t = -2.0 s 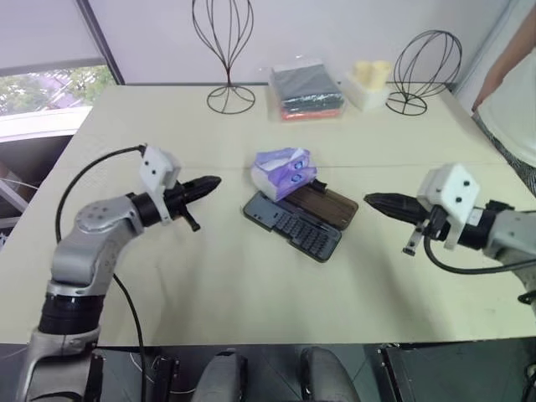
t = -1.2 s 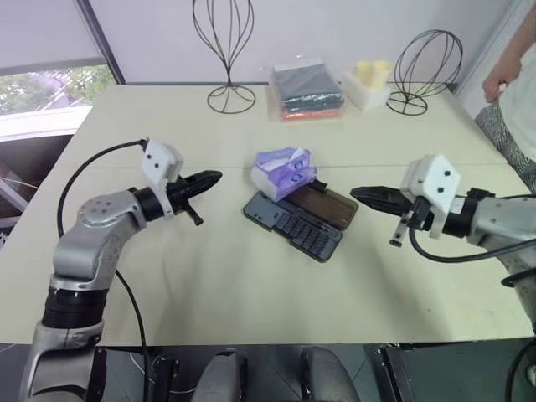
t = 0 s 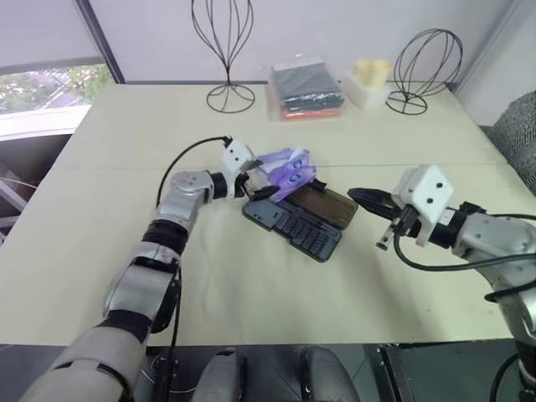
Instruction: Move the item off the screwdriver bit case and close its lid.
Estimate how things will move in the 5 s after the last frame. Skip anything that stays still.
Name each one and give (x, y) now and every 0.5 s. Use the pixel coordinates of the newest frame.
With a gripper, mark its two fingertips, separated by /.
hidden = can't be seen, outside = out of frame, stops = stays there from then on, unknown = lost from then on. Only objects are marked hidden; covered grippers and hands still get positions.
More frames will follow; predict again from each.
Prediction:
purple and white tissue pack: (283, 173) (280, 168) (240, 165) (116, 175) (73, 210) (68, 216) (62, 220) (60, 221) (59, 222) (56, 224) (50, 228)
black screwdriver bit case with translucent lid: (300, 215) (300, 215) (300, 215) (300, 215) (300, 215) (300, 215) (296, 214) (295, 214) (293, 212) (290, 208) (274, 234)
left gripper: (264, 162)/(280, 188) (266, 171)/(277, 182) (231, 174)/(236, 177) (115, 177)/(122, 177) (67, 204)/(92, 203) (54, 161)/(111, 156) (173, 169)/(208, 180) (223, 189)/(244, 214) (222, 191)/(243, 215) (219, 193)/(241, 216) (209, 184)/(234, 208)
right gripper: (348, 193)/(348, 191) (346, 195)/(347, 193) (341, 196)/(342, 193) (323, 202)/(324, 200) (316, 202)/(317, 200) (316, 203)/(317, 200) (335, 186)/(344, 175) (323, 186)/(349, 162) (321, 193)/(340, 176) (328, 194)/(333, 190) (306, 204)/(308, 201)

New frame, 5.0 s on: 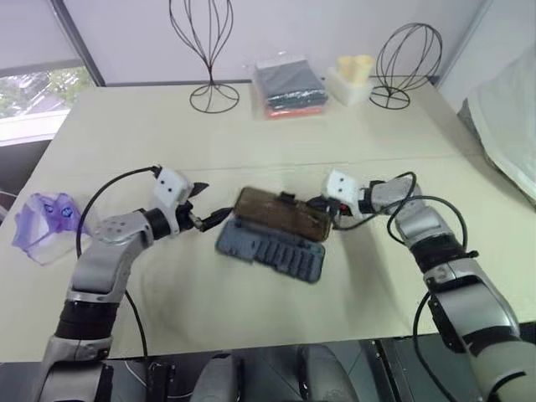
purple and white tissue pack: (50, 228) (52, 226) (54, 225) (54, 225) (60, 222) stops
black screwdriver bit case with translucent lid: (274, 234) (277, 273) (280, 279) (280, 279) (282, 280) (282, 280) (282, 280) (281, 278) (279, 276) (274, 269) (274, 268)
left gripper: (209, 184)/(234, 208) (211, 182)/(234, 205) (214, 183)/(236, 208) (242, 216)/(253, 251) (263, 293)/(265, 299) (265, 301)/(265, 304) (264, 300)/(264, 302) (263, 296)/(263, 298) (260, 292)/(260, 295) (253, 277)/(253, 280) (229, 217)/(230, 219)
right gripper: (306, 204)/(308, 201) (291, 224)/(291, 222) (292, 232)/(292, 224) (306, 241)/(303, 205) (304, 229)/(309, 191) (301, 239)/(299, 199) (292, 240)/(292, 204) (283, 234)/(289, 220) (284, 234)/(286, 229) (286, 229)/(287, 226) (290, 224)/(291, 221)

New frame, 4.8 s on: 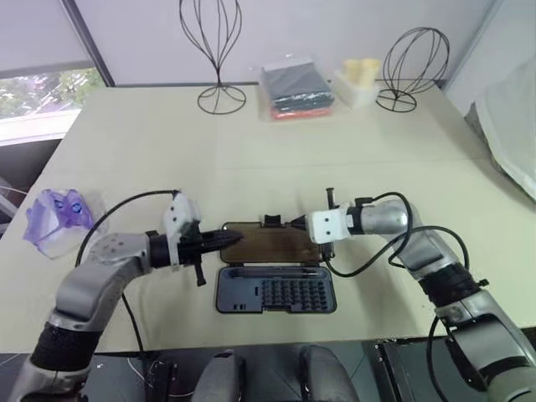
black screwdriver bit case with translucent lid: (275, 268) (274, 268) (275, 269) (276, 273) (277, 276) (280, 284) (282, 293) (283, 301) stops
left gripper: (242, 235)/(242, 238) (210, 189)/(211, 192) (229, 221)/(230, 224) (240, 225)/(240, 227) (250, 229)/(250, 231) (254, 247)/(254, 249) (255, 270)/(254, 272) (255, 292)/(255, 295) (255, 263)/(254, 266) (272, 256)/(271, 259) (279, 260)/(278, 262)
right gripper: (290, 224)/(291, 222) (291, 223)/(291, 220) (289, 222)/(290, 219) (312, 221)/(315, 202) (334, 219)/(341, 185) (342, 230)/(351, 195) (343, 247)/(351, 212) (344, 264)/(352, 229) (311, 312)/(312, 302) (297, 336)/(297, 333) (279, 327)/(279, 323)

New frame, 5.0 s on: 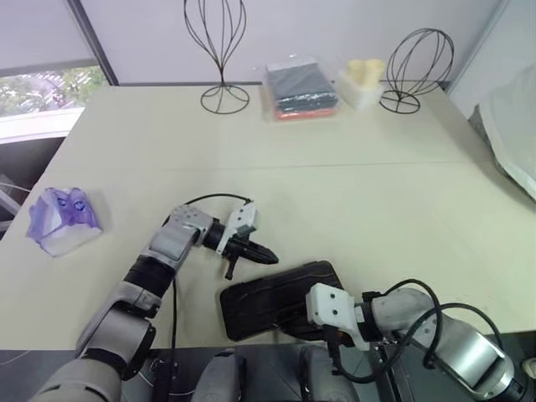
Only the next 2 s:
black screwdriver bit case with translucent lid: (281, 301) (279, 282) (279, 272) stops
left gripper: (279, 260)/(278, 262) (277, 252)/(276, 255) (273, 249)/(272, 252) (256, 223)/(256, 226) (238, 203)/(238, 205)
right gripper: (279, 327)/(279, 323) (275, 309)/(275, 305) (277, 299)/(277, 296) (312, 281)/(312, 278) (354, 245)/(354, 243)

